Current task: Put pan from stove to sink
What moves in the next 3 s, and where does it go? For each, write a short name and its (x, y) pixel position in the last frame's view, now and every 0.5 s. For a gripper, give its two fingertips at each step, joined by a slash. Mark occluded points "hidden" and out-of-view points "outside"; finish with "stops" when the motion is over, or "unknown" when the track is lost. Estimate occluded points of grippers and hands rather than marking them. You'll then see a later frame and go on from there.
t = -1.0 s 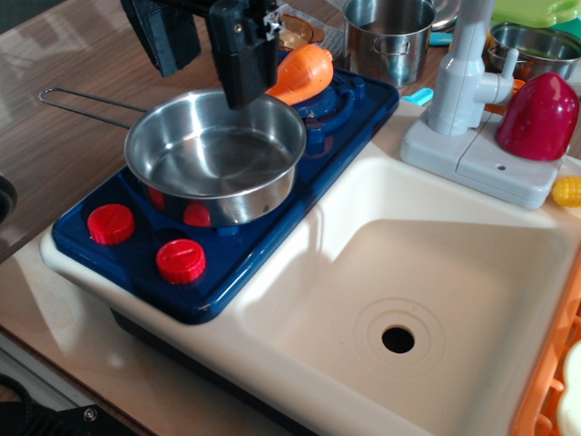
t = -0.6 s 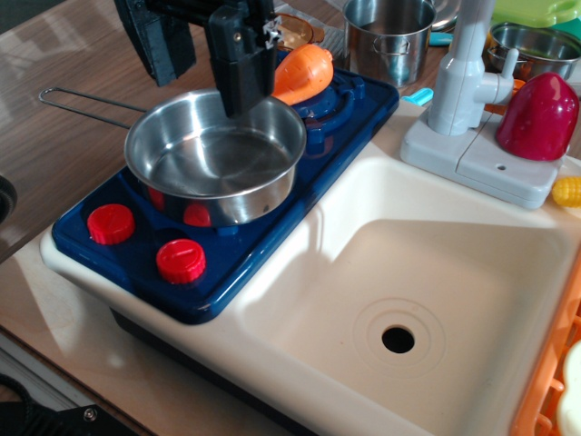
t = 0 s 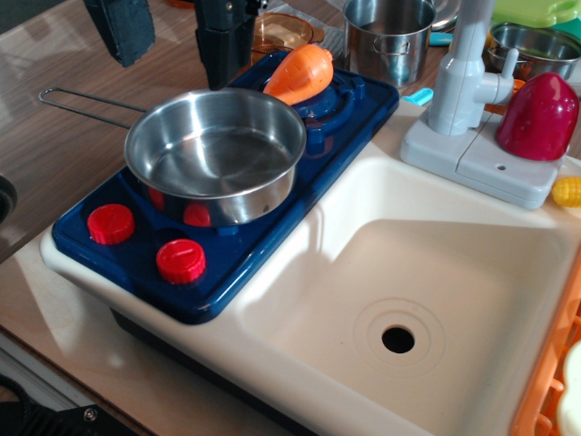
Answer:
steel pan with wire handle: (212, 156) (212, 156) (212, 156) (215, 156) (226, 155) (263, 180) (312, 176)
black robot gripper: (130, 64)/(216, 88) (92, 95)/(187, 104) (83, 151)/(176, 154) (111, 179)/(189, 179) (140, 187)/(167, 183) (169, 195)/(189, 193) (207, 190)/(229, 187)

